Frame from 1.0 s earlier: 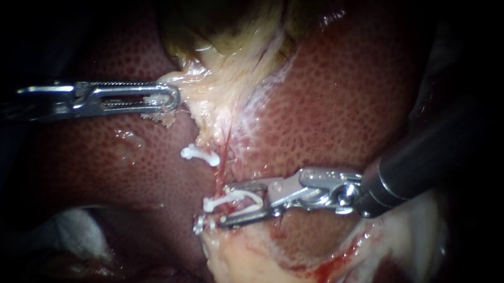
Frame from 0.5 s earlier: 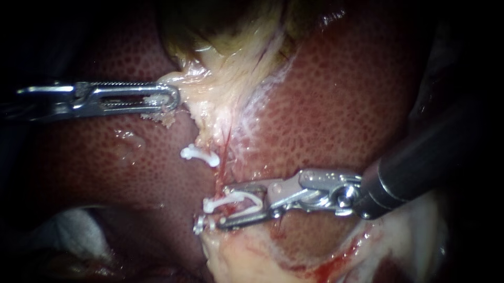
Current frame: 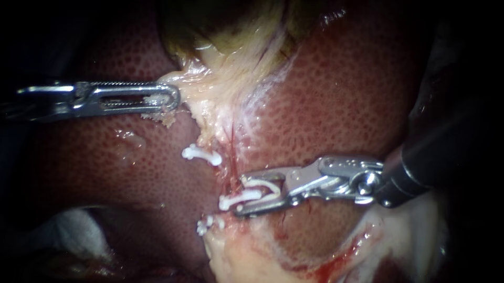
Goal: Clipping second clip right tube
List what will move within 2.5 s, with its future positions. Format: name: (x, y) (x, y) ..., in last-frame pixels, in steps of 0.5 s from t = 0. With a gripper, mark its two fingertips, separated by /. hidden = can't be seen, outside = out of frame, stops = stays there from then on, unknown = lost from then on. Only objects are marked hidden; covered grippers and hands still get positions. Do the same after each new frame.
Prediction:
white surgical clip: (261, 192) (258, 183) (244, 198) (235, 203) (228, 204) (223, 201)
white surgical clip: (239, 199) (239, 200) (237, 204) (233, 207) stops
right gripper: (242, 178)/(235, 212) (241, 168)/(233, 204) (225, 183)/(220, 217) (214, 189)/(211, 223) (206, 194)/(204, 222) (199, 199)/(199, 205)

